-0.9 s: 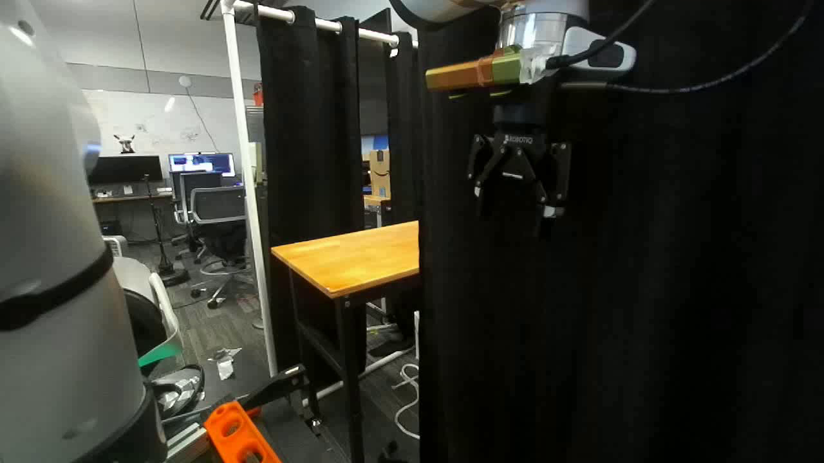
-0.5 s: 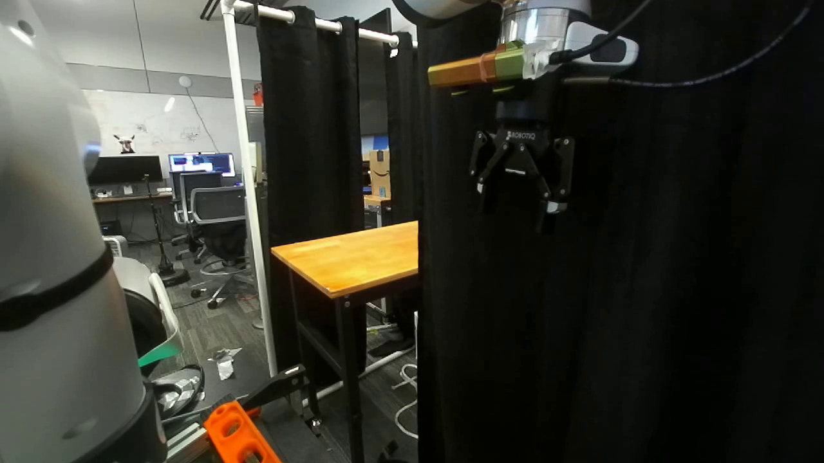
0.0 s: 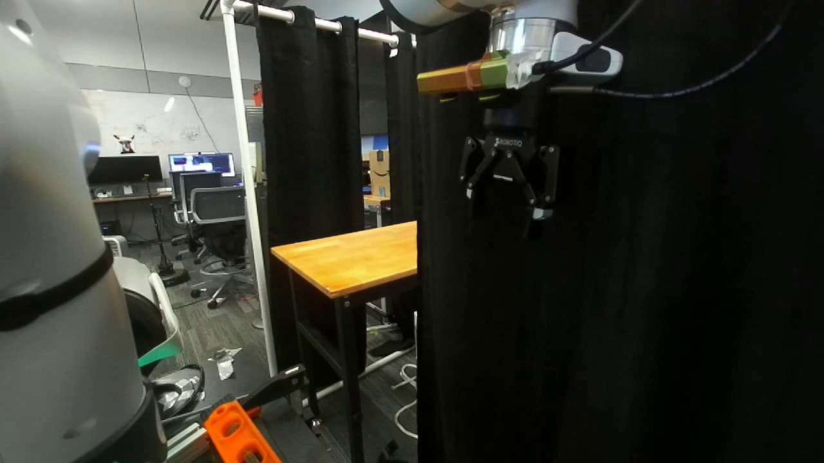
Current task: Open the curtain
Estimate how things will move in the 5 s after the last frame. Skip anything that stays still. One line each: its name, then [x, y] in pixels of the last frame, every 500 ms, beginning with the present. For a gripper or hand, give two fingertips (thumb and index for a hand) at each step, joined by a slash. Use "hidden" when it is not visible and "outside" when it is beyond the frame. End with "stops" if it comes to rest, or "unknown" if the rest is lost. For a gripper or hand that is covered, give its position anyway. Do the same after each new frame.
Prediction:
black curtain: [621, 232] [621, 232] [621, 232] [621, 232] [621, 232] [635, 234] [658, 236] [677, 236] [707, 240] [727, 245] [747, 252]
human hand: outside outside outside outside outside [165, 120]/[178, 125] [165, 139]/[182, 143] [132, 168]/[154, 180] [100, 216]/[118, 226] outside outside
gripper: [529, 239]/[477, 221] [440, 206]/[405, 202] [374, 153]/[345, 167] [371, 120]/[339, 147] [376, 132]/[337, 155] [437, 131]/[392, 152] [510, 114]/[460, 134] [588, 88]/[523, 110] [672, 82]/[586, 103] [689, 148]/[600, 140] [699, 165]/[600, 135]

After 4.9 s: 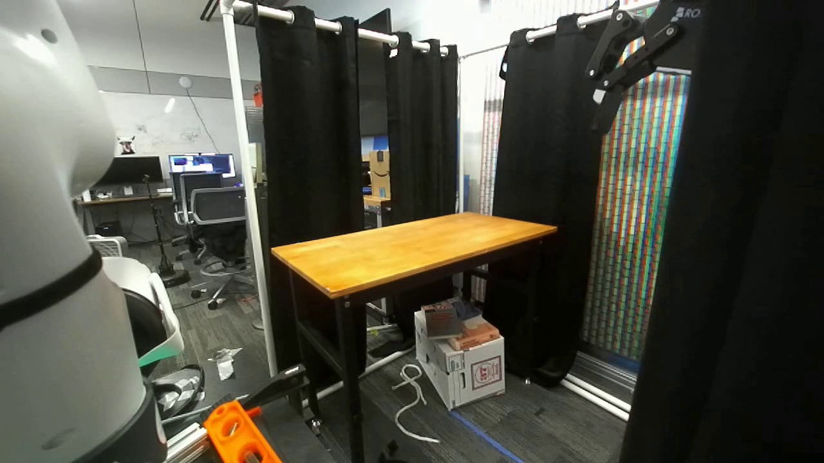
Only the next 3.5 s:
black curtain: [744, 250] [766, 267] [760, 257] [692, 238] [682, 239] [717, 247] [713, 240] [712, 239]
gripper: [700, 164]/[602, 137] [692, 160]/[591, 119] [689, 176]/[588, 143] [560, 186]/[491, 175] [467, 179]/[407, 174] [469, 166]/[400, 167] [475, 161]/[404, 165] [475, 160]/[405, 165]

